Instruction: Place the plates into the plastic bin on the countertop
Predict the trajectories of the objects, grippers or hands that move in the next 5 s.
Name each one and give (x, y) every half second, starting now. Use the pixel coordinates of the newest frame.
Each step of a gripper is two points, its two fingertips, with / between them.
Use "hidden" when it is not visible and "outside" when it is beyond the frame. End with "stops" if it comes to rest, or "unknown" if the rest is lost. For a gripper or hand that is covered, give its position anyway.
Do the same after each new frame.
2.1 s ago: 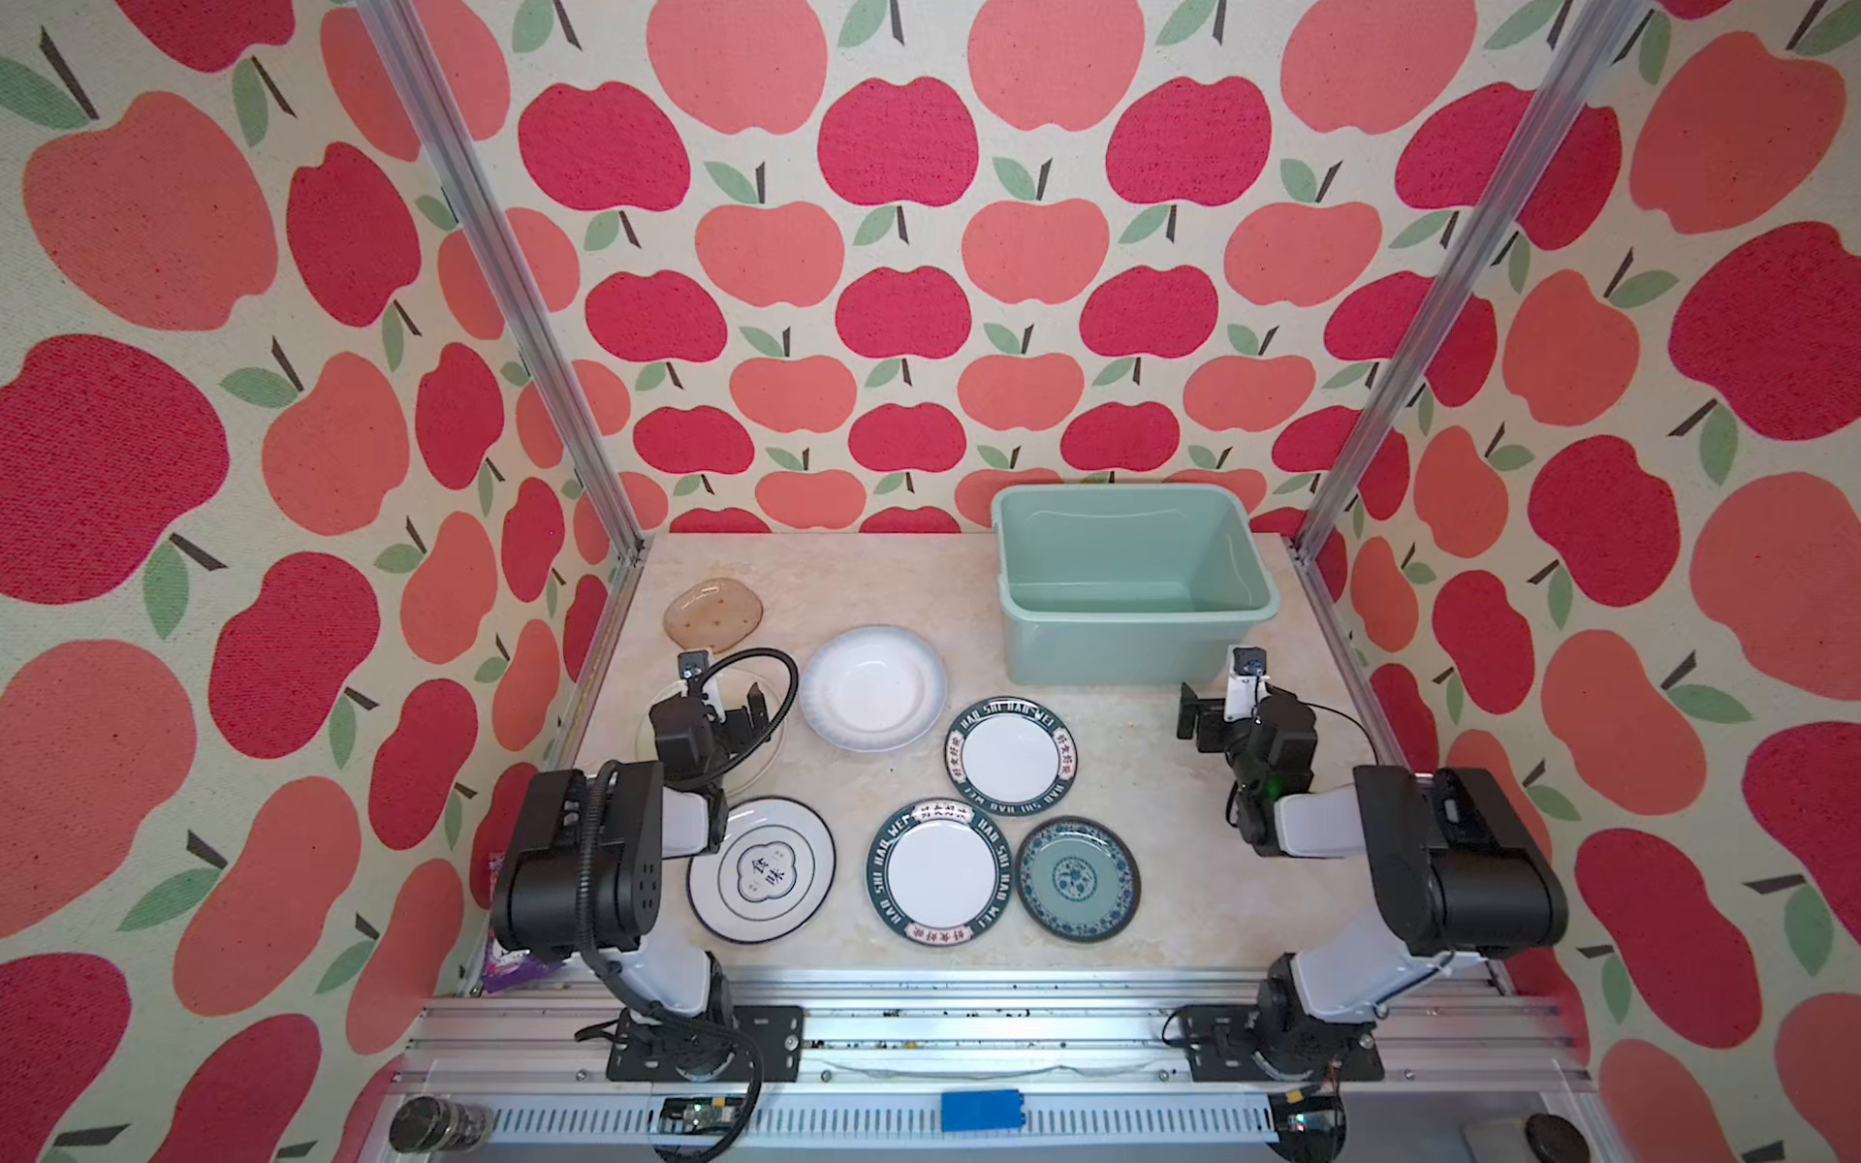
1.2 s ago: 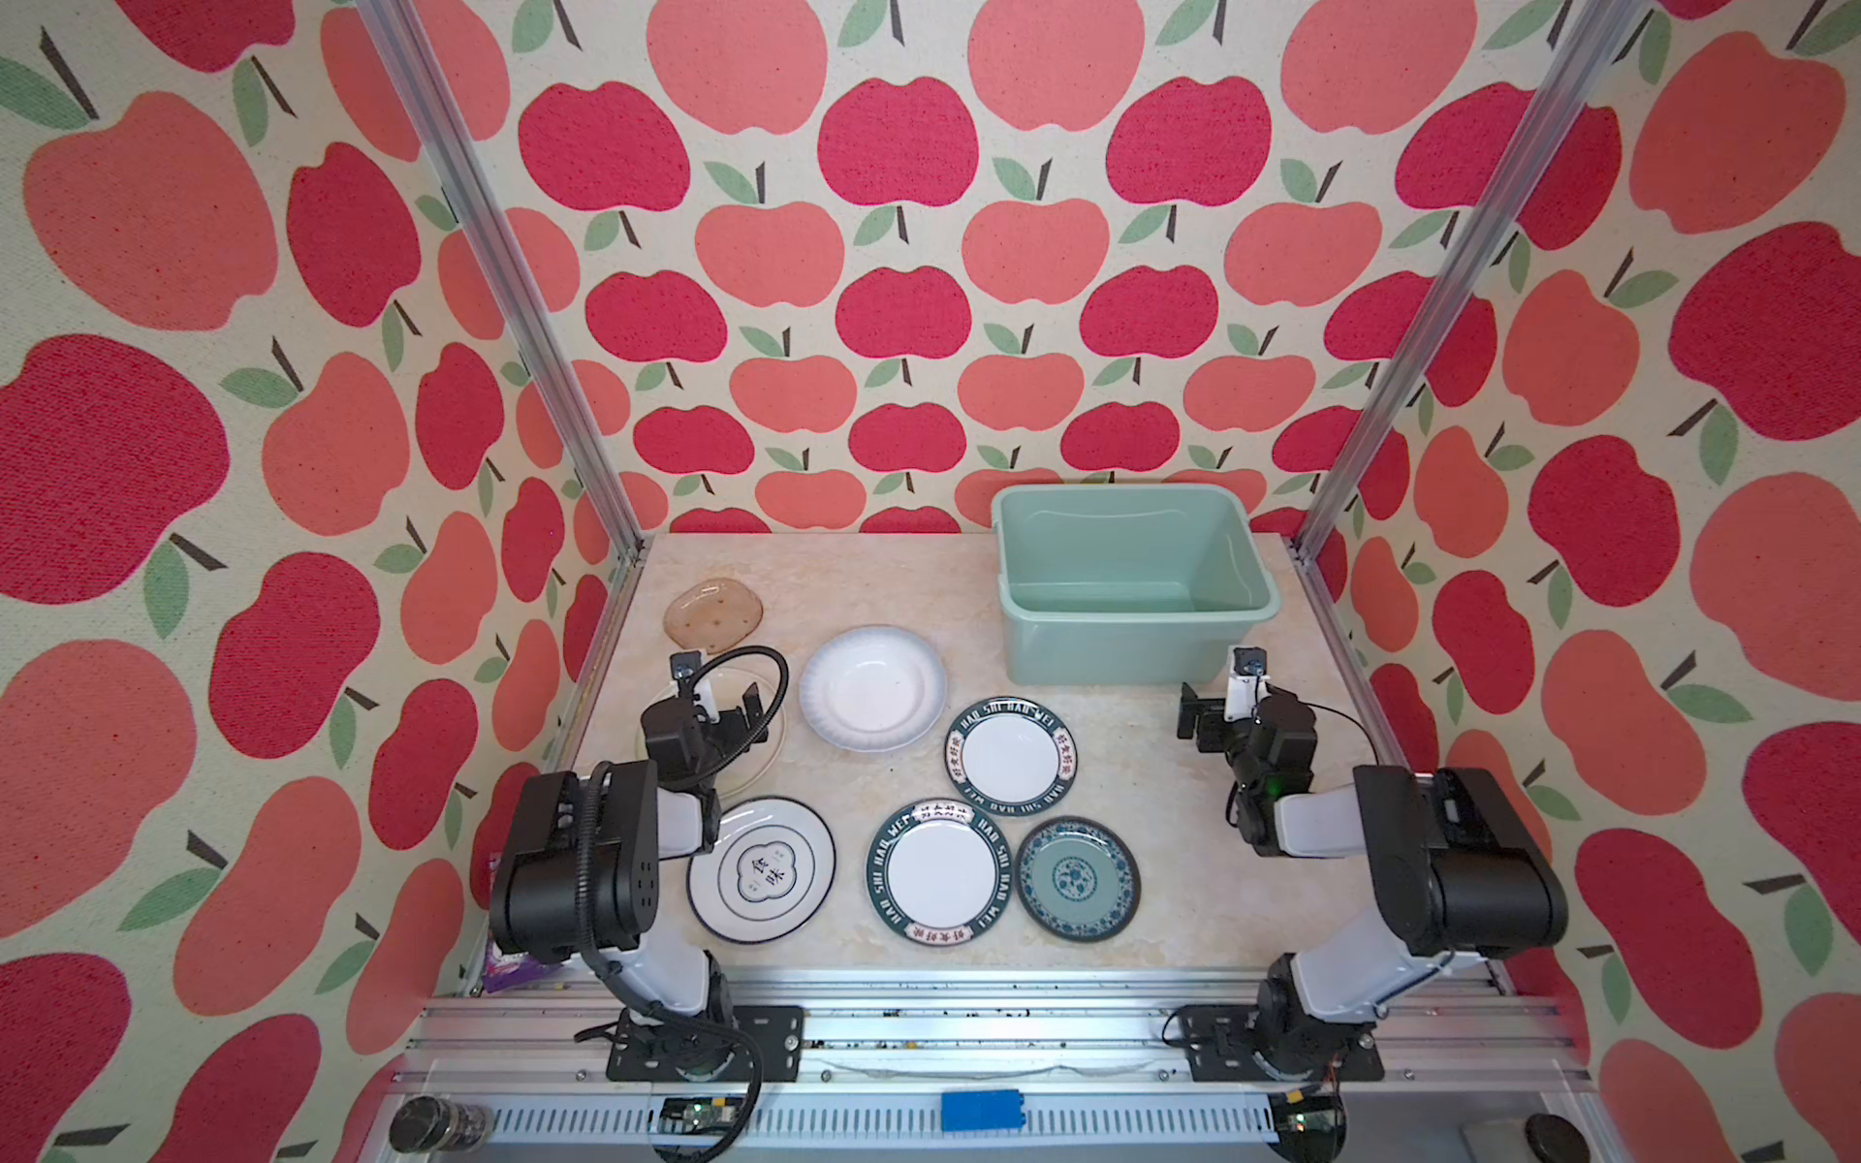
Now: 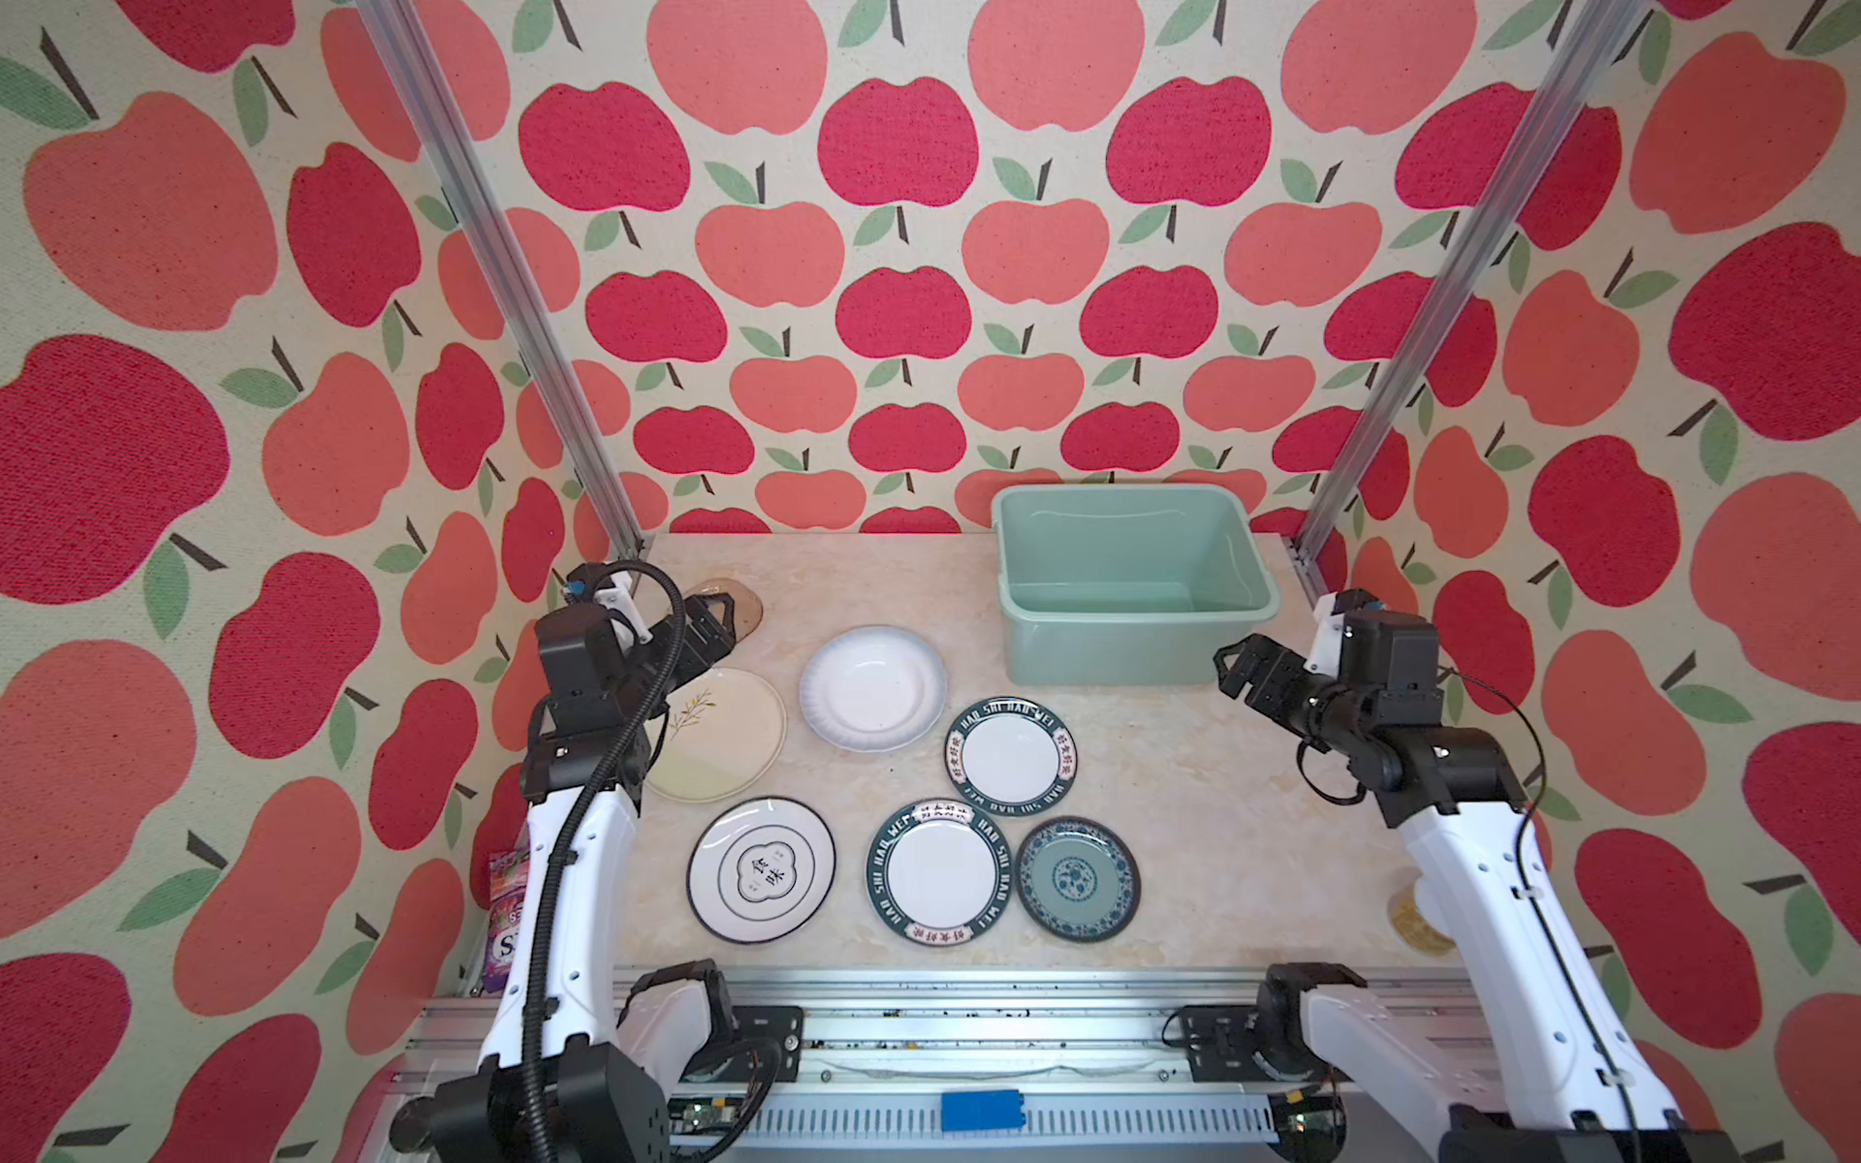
green plastic bin: (1128, 581) (1128, 581) (1128, 581) (1125, 576) (1116, 573) (1140, 600) (1152, 602) (1153, 602) (1163, 606) (1184, 613) (1226, 637)
robot's left gripper: (674, 635)/(729, 599) (787, 629)/(854, 623) (783, 636)/(854, 636) (786, 632)/(856, 632) (788, 632)/(858, 633) (798, 635)/(867, 637) (816, 640)/(884, 645) (807, 640)/(877, 641) (800, 662)/(869, 661) stops
robot's right gripper: (1219, 655)/(1279, 690) (1147, 635)/(1206, 676) (1070, 593)/(1117, 634) (1070, 591)/(1106, 625) (1132, 603)/(1142, 614) (1228, 626)/(1240, 637) (1280, 661)/(1307, 681) (1078, 549)/(1138, 567) (1018, 559)/(1068, 571) (1060, 583)/(1088, 586) (1132, 641)/(1145, 641)

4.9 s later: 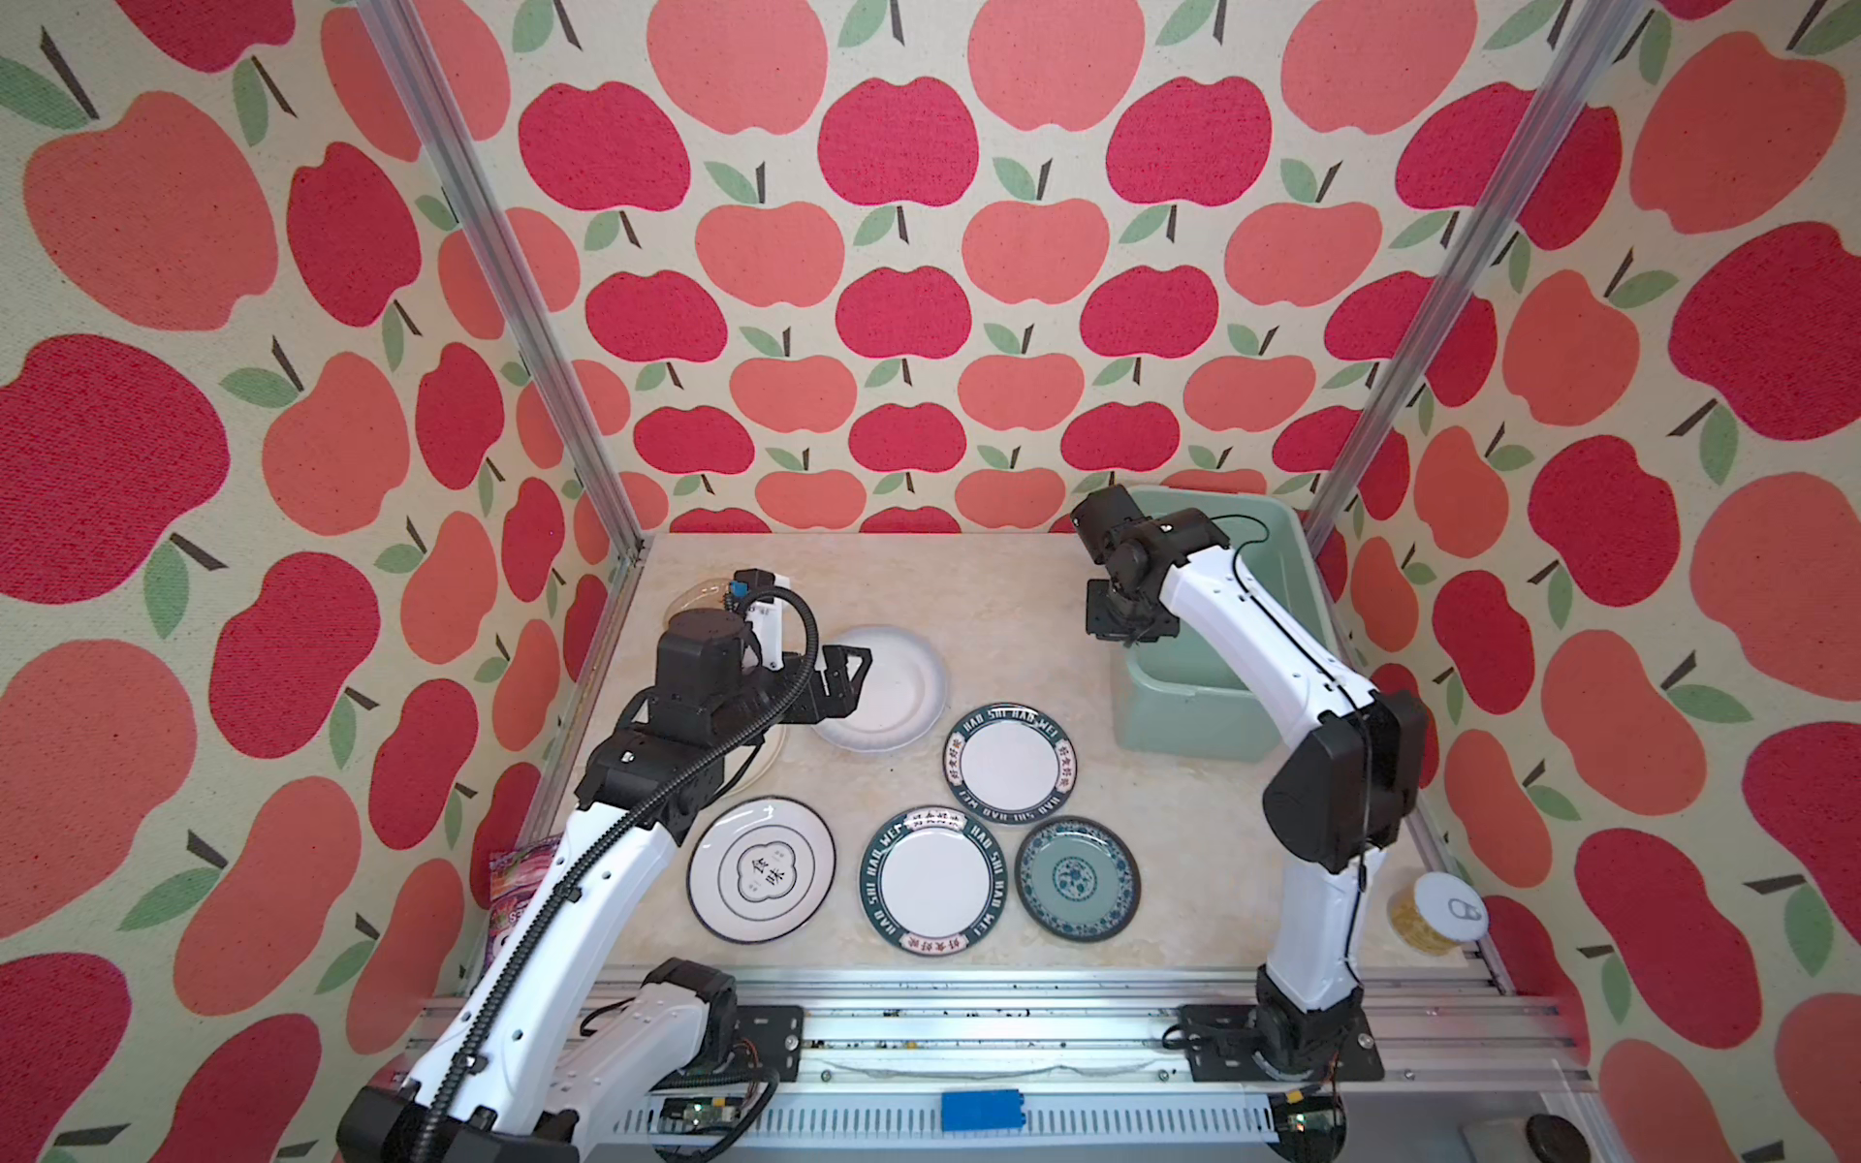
green plastic bin: (1221, 625) (1244, 686) (1259, 725) stops
robot's left gripper: (800, 659)/(869, 656) (801, 662)/(870, 659) (797, 659)/(867, 654) (761, 664)/(832, 646) (655, 730)/(718, 674) (646, 766)/(700, 705) (600, 734)/(647, 683) (609, 732)/(655, 684) (618, 720)/(665, 678) (648, 707)/(699, 675) (650, 708)/(698, 678)
robot's right gripper: (1120, 629)/(1134, 630) (1146, 698)/(1161, 698) (1161, 762)/(1179, 759) (1143, 762)/(1194, 754) (965, 655)/(1022, 649) (790, 712)/(837, 716) (740, 737)/(782, 749) (745, 724)/(784, 744) (746, 732)/(783, 755) (747, 742)/(784, 767) (735, 737)/(769, 764)

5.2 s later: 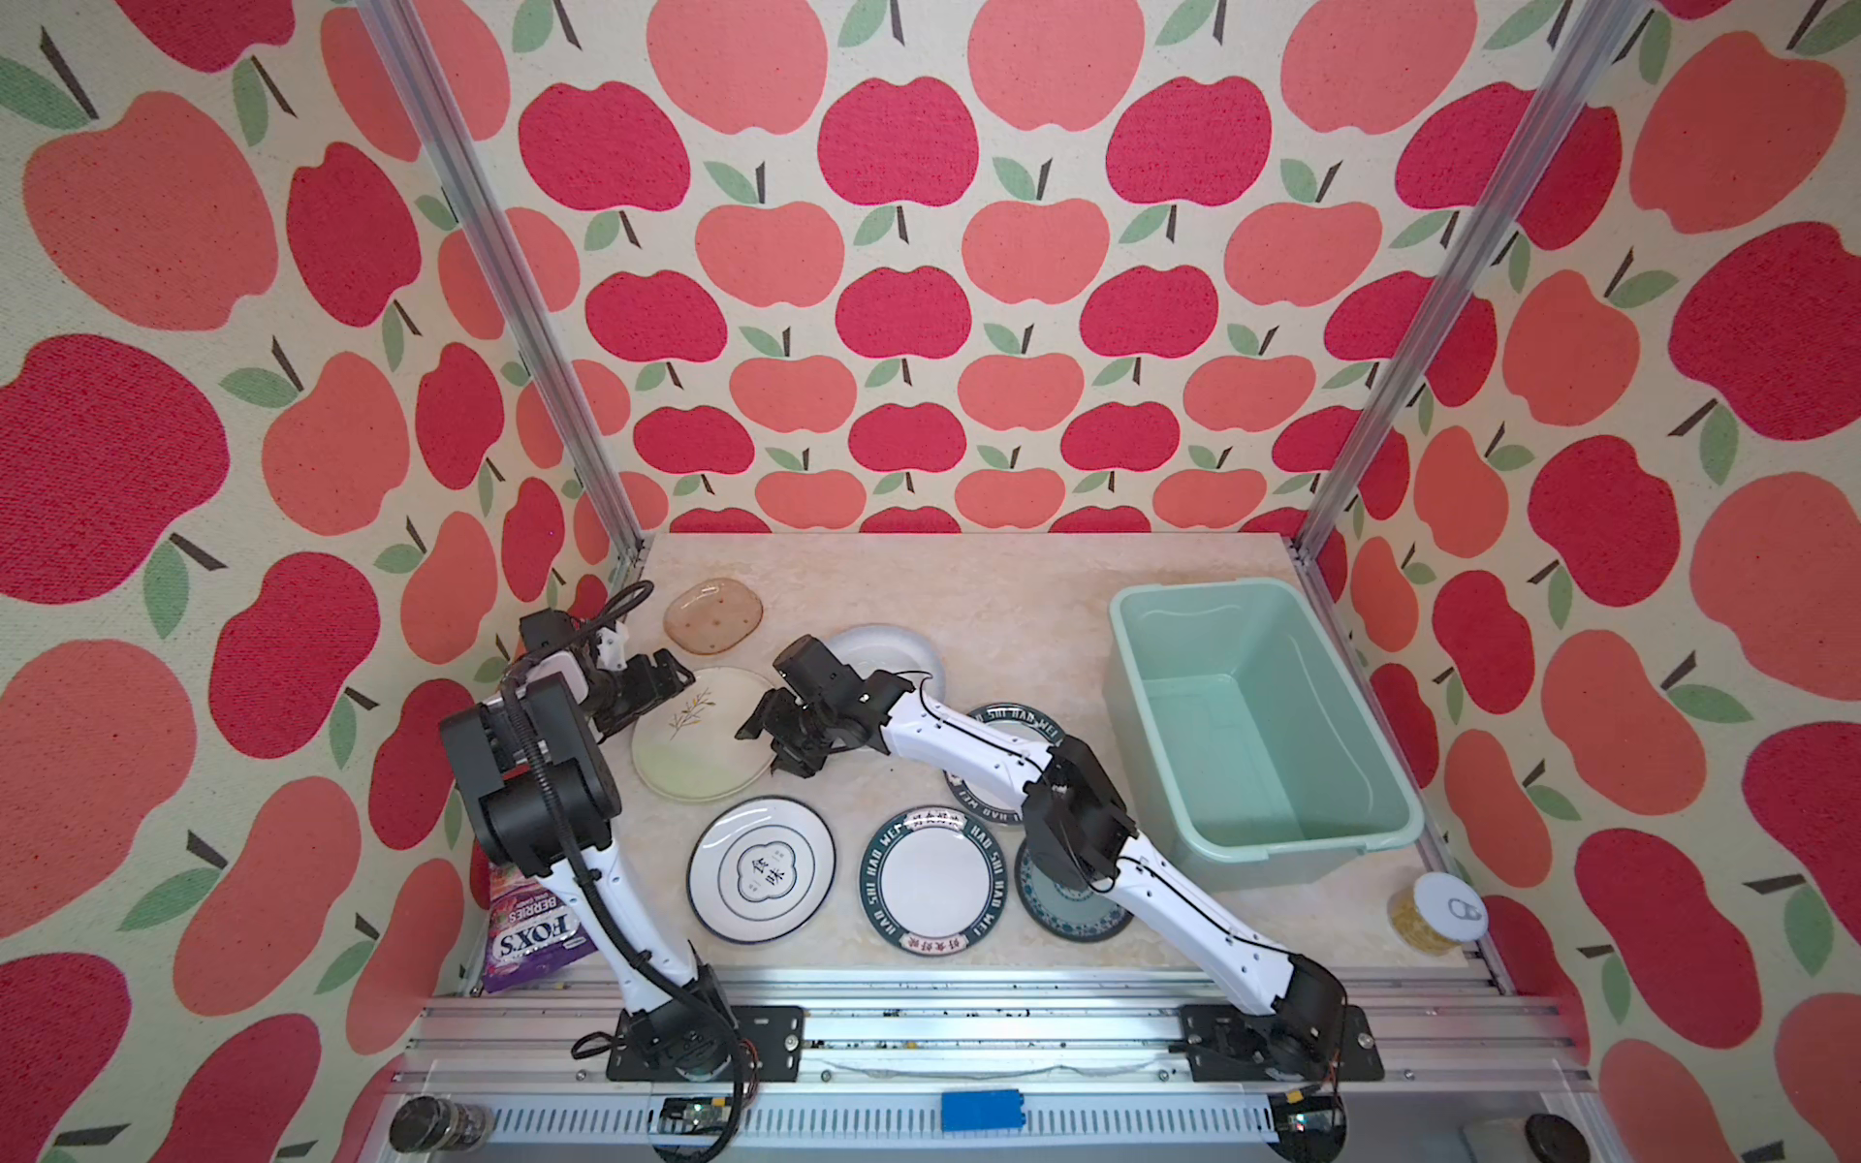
cream plate with sprig pattern: (704, 733) (707, 724) (711, 715) (716, 707) (721, 698) (744, 689) (840, 596) (1076, 611) (1275, 672) (1276, 673) (1247, 682)
robot's left gripper: (649, 709)/(696, 680) (651, 710)/(696, 681) (661, 717)/(703, 687) (667, 719)/(708, 688) (666, 728)/(708, 690) (668, 699)/(697, 653) (750, 634)/(789, 601) (880, 588)/(925, 572) (933, 625)/(981, 613) (950, 637)/(1001, 627) (949, 641)/(1000, 630)
robot's right gripper: (736, 734)/(769, 761) (742, 723)/(776, 745) (744, 701)/(775, 719) (748, 703)/(763, 710) (741, 692)/(747, 695) (763, 681)/(771, 683) (860, 592)/(869, 594) (1109, 618)/(1119, 621) (1321, 697)/(1331, 704) (1287, 679)/(1296, 688) (1274, 680)/(1282, 688)

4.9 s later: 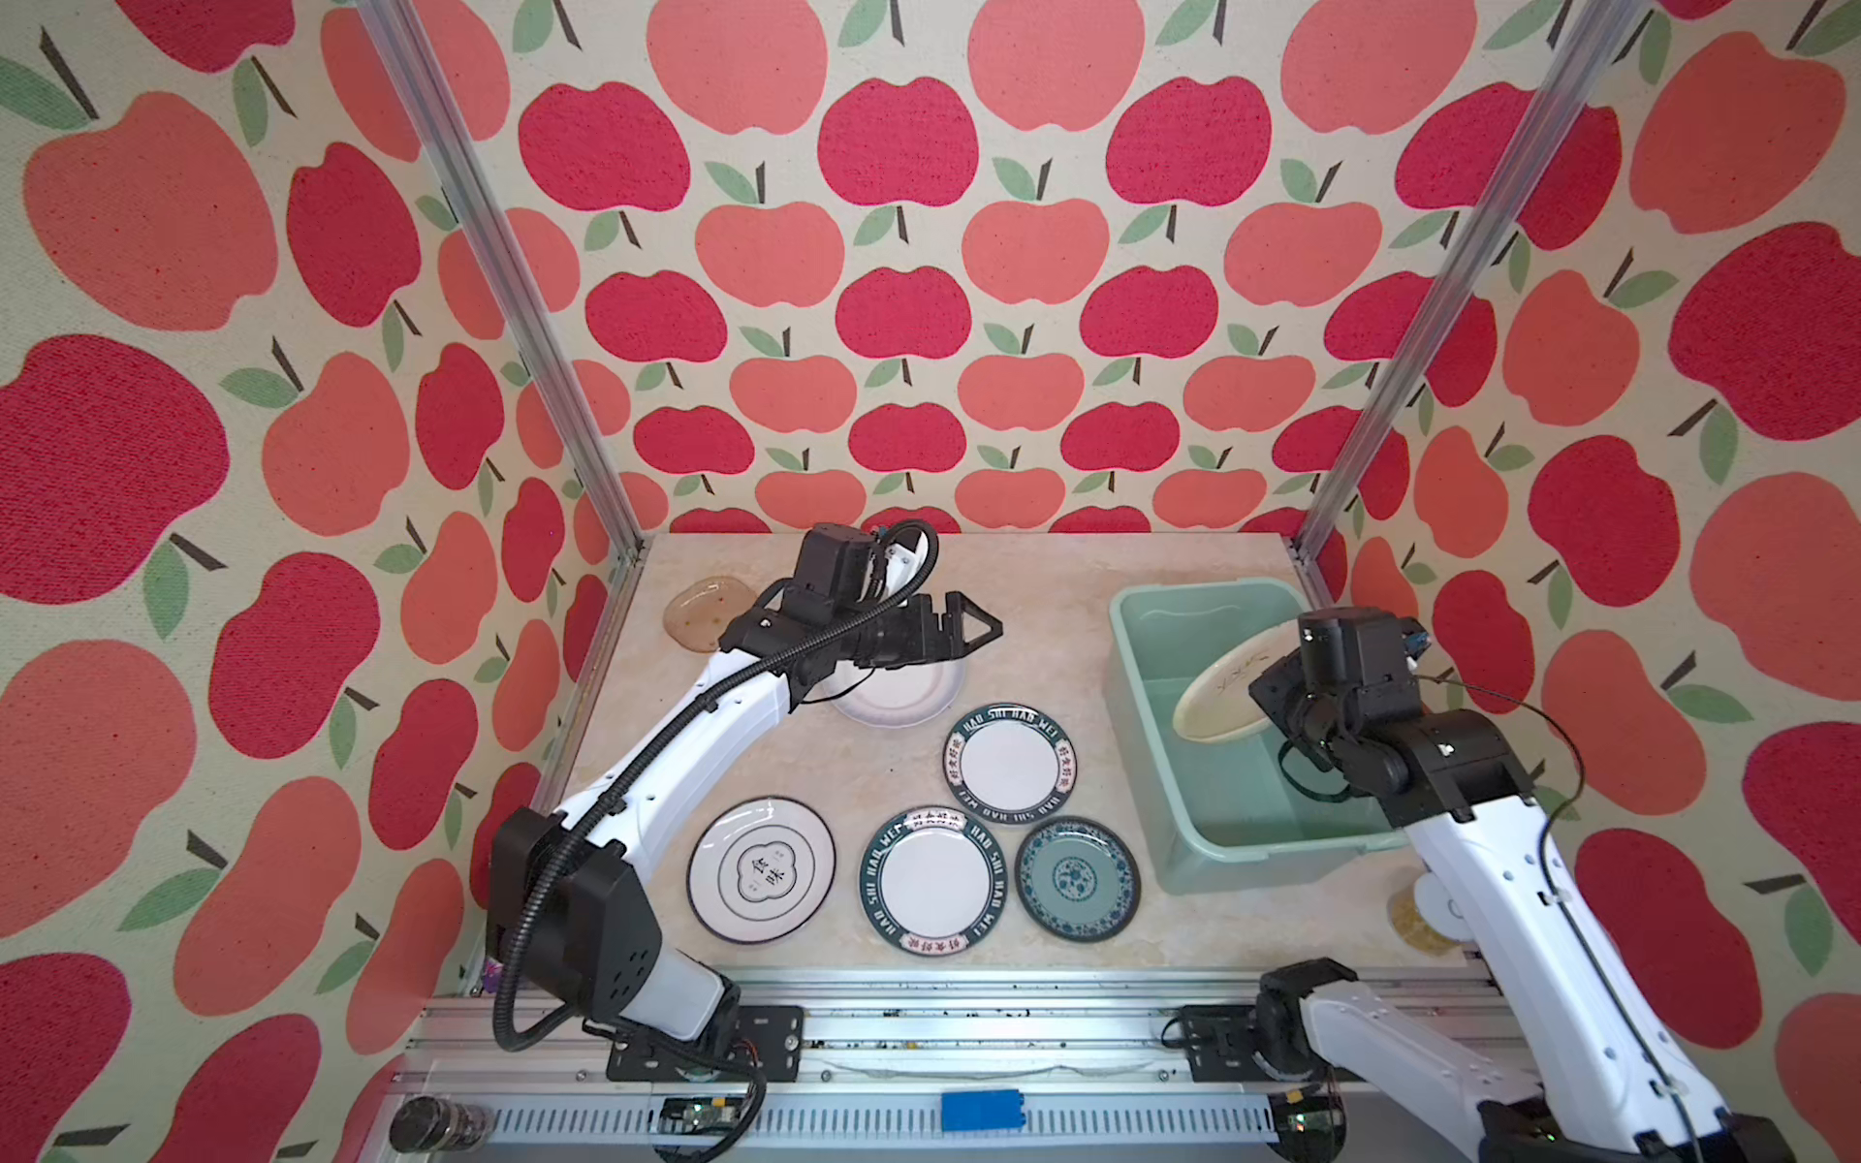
cream plate with sprig pattern: (1250, 680) (1234, 688) (1220, 696) (1214, 697) (1213, 699) (1210, 713) (1206, 727) stops
robot's left gripper: (949, 640)/(1001, 629) (947, 647)/(1000, 636) (945, 653)/(999, 643) (950, 655)/(1004, 645) (949, 659)/(1004, 650) (946, 660)/(1002, 651) (942, 653)/(999, 646) (931, 647)/(989, 641) (826, 634)/(876, 599) (807, 692)/(858, 649) (779, 703)/(823, 656)
robot's right gripper: (1277, 682)/(1284, 691) (1240, 684)/(1247, 693) (1227, 697)/(1233, 706) (1224, 699)/(1228, 707) (1219, 712)/(1228, 732) (1207, 733)/(1224, 769) (1200, 759)/(1224, 811) (1211, 700)/(1251, 766) (1098, 559)/(1161, 600) (974, 629)/(1035, 648) (952, 640)/(1005, 658)

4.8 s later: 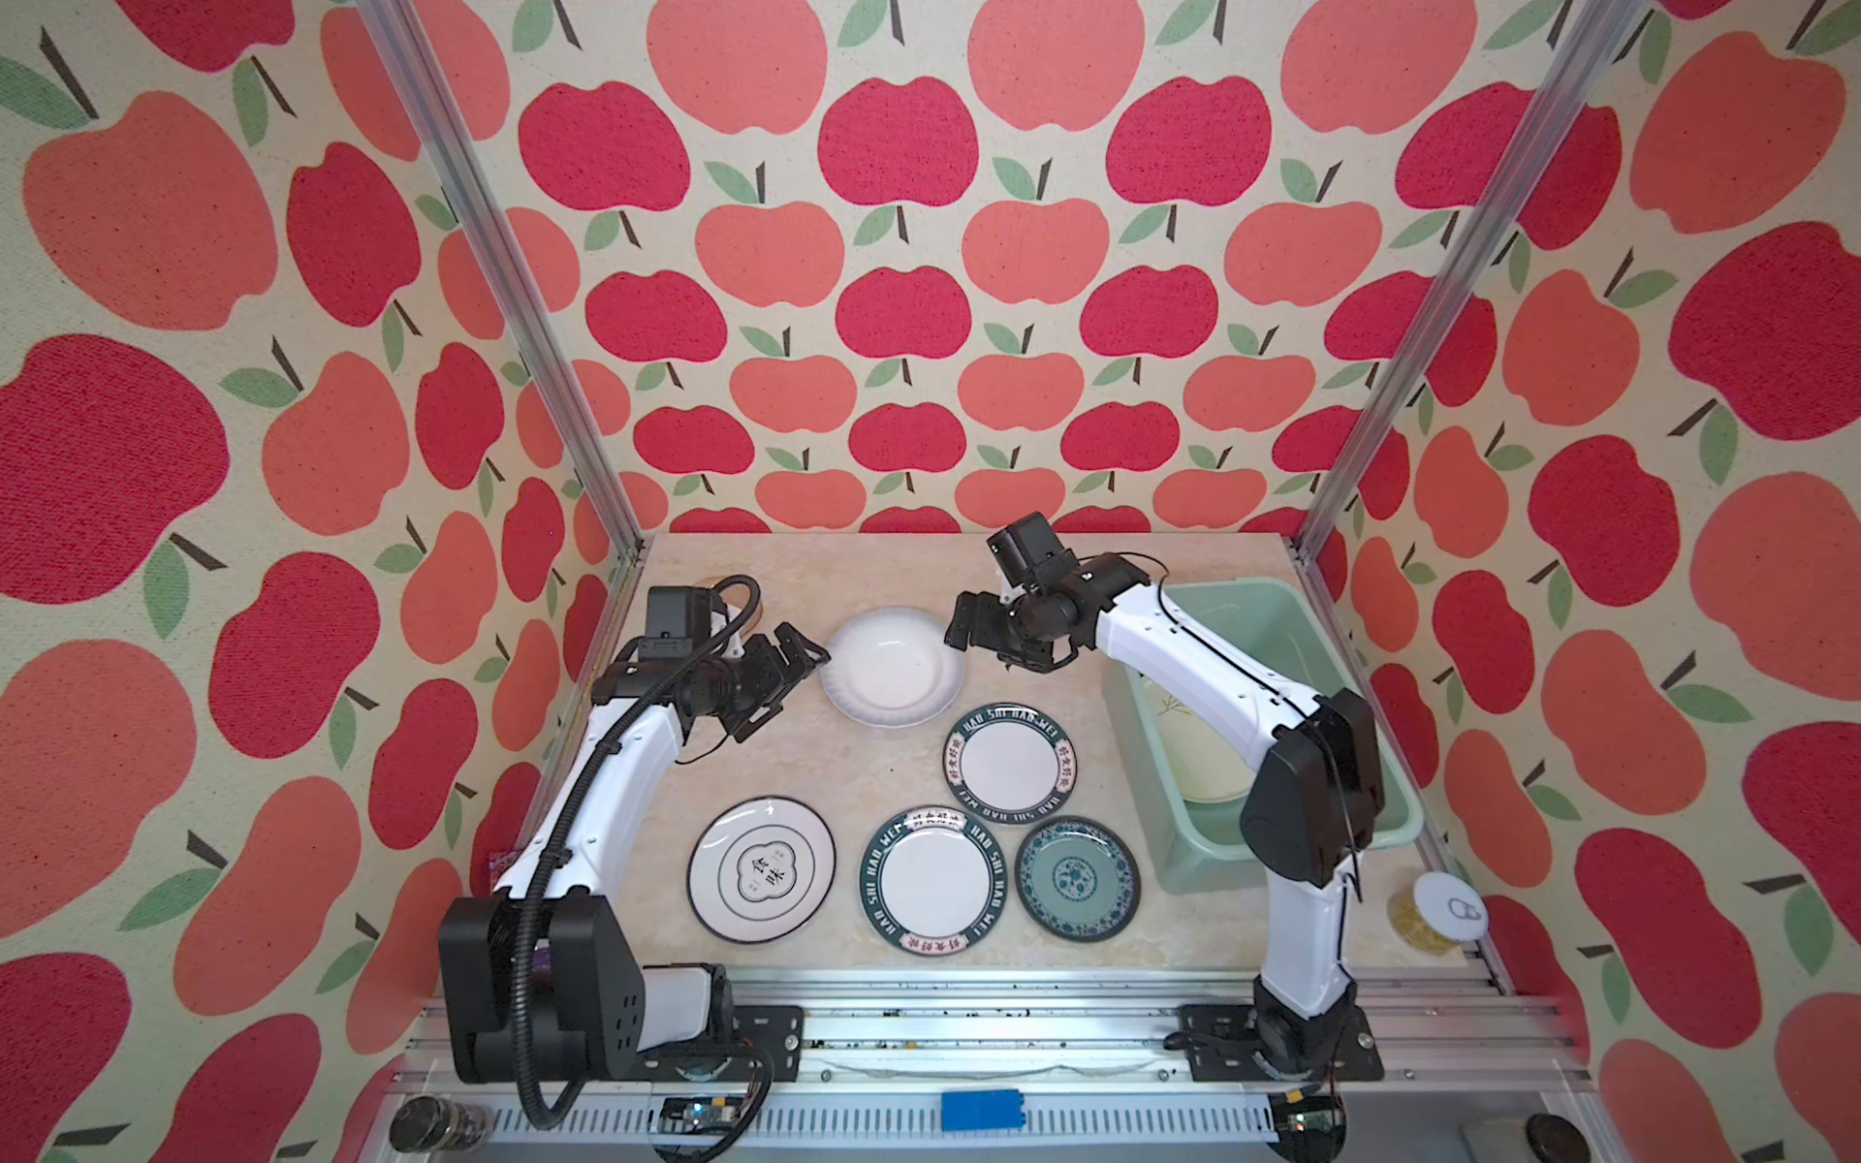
plain white deep plate: (890, 666) (890, 666) (890, 666) (890, 666) (889, 665) (885, 656) (882, 652) (881, 649) (886, 635) (900, 610) (953, 594)
robot's left gripper: (782, 705)/(828, 657) (787, 700)/(829, 655) (803, 691)/(836, 654) (816, 683)/(840, 657) (827, 682)/(840, 668) (830, 681)/(835, 674) (827, 689)/(842, 670) (809, 684)/(841, 648) (767, 666)/(803, 625) (783, 655)/(822, 619) (819, 623)/(862, 594)
robot's right gripper: (948, 638)/(1004, 655) (954, 642)/(1001, 660) (939, 646)/(975, 662) (934, 648)/(957, 660) (937, 662)/(950, 669) (930, 656)/(937, 661) (926, 651)/(932, 655) (925, 648)/(931, 651) (931, 640)/(937, 644) (944, 600)/(950, 604) (992, 589)/(999, 593)

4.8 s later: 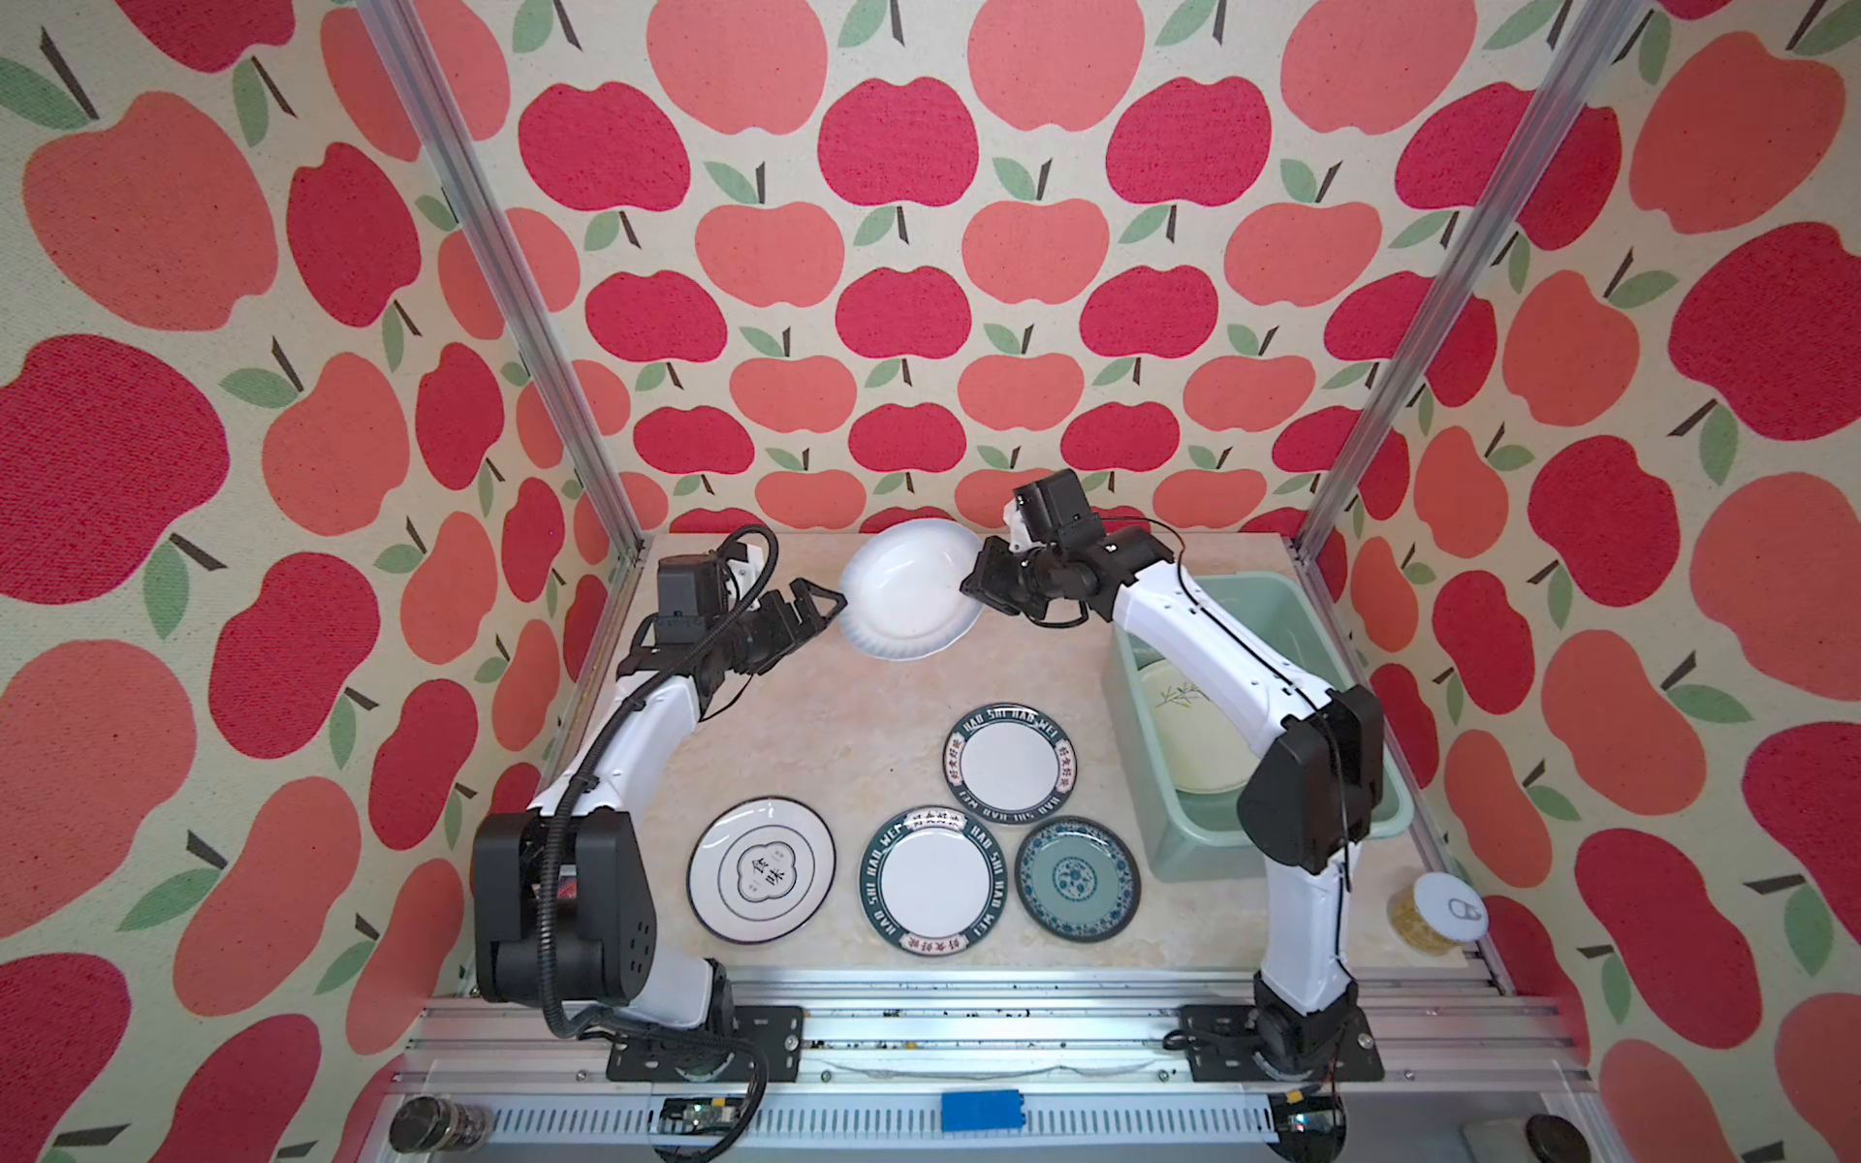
plain white deep plate: (916, 587) (1008, 603) (1099, 619) (1193, 637) (1233, 651) (1240, 665) (1232, 677) (1227, 684) stops
robot's left gripper: (802, 632)/(844, 600) (852, 601)/(895, 576) (914, 596)/(959, 577) (965, 608)/(1013, 594) (971, 617)/(1020, 603) (968, 620)/(1016, 605) stops
robot's right gripper: (963, 585)/(969, 588) (1039, 601)/(1045, 604) (1159, 627)/(1166, 631) (1253, 664)/(1259, 671) (1300, 676)/(1303, 684) (1286, 698)/(1289, 707) (1276, 717)/(1279, 725) (1270, 710)/(1274, 717) stops

